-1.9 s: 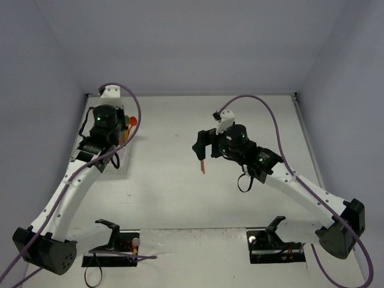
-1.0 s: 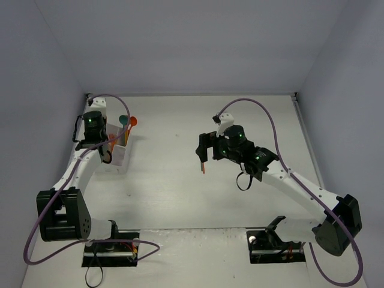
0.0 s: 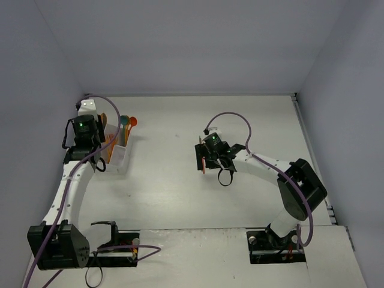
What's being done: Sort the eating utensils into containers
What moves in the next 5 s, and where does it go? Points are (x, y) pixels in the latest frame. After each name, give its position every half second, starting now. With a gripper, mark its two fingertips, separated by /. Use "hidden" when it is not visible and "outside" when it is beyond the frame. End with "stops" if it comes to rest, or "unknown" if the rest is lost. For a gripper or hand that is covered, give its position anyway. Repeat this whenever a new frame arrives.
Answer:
orange chopstick: (202, 156) (202, 156) (202, 156) hidden (209, 151) (216, 142) (192, 129) (179, 126) (167, 124) (161, 122) hidden
robot's left gripper: (85, 133)/(96, 131) (88, 126)/(102, 123) (90, 126)/(104, 123) (92, 125)/(106, 122) (97, 123)/(112, 119) (129, 121)/(149, 117) (169, 120)/(188, 118) (185, 119)/(191, 118) (186, 116)/(189, 116) (117, 113)/(120, 113) (86, 123)/(88, 123)
robot's right gripper: (199, 165)/(216, 163) (202, 172)/(218, 169) (207, 171)/(221, 169) (206, 168)/(215, 166) (209, 162)/(210, 161) (216, 151)/(218, 151) (196, 141)/(197, 140) (193, 140)/(194, 140) (188, 142)/(199, 135) (191, 148)/(207, 140) (195, 150)/(211, 143)

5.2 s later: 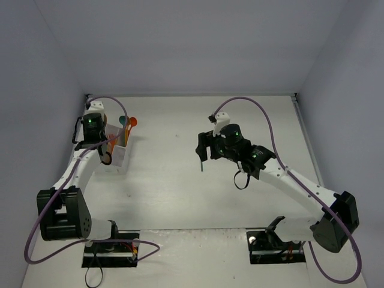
teal chopstick: (201, 154) (201, 154) (201, 154) (202, 153) (205, 151) hidden (194, 131) (192, 131) (170, 127) (121, 137) hidden
robot's left gripper: (90, 133)/(92, 132) (84, 136)/(94, 134) (89, 128)/(111, 123) (104, 134)/(126, 129) (124, 132)/(145, 128) (158, 126)/(177, 123) (179, 120)/(197, 118) (194, 121)/(196, 120) (165, 116)/(167, 116) (90, 123)/(93, 123) (84, 125)/(87, 125)
robot's right gripper: (197, 150)/(212, 144) (197, 157)/(212, 153) (196, 157)/(209, 155) (199, 159)/(206, 158) (214, 157)/(216, 157) (206, 137)/(208, 137) (195, 139)/(197, 138) (194, 139)/(196, 138) (187, 145)/(207, 135) (203, 140)/(224, 133) (210, 142)/(230, 134)

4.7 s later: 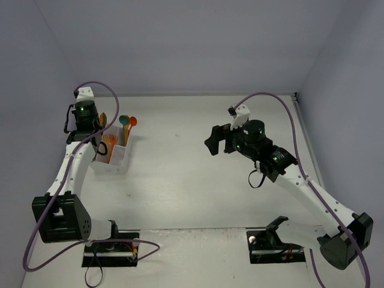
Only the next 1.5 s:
robot's left gripper: (85, 122)/(88, 122) (84, 129)/(89, 128) (73, 130)/(90, 125) (61, 127)/(91, 121)
robot's right gripper: (205, 141)/(226, 134) (211, 142)/(232, 134) (214, 141)/(236, 134) (240, 130)/(266, 125)

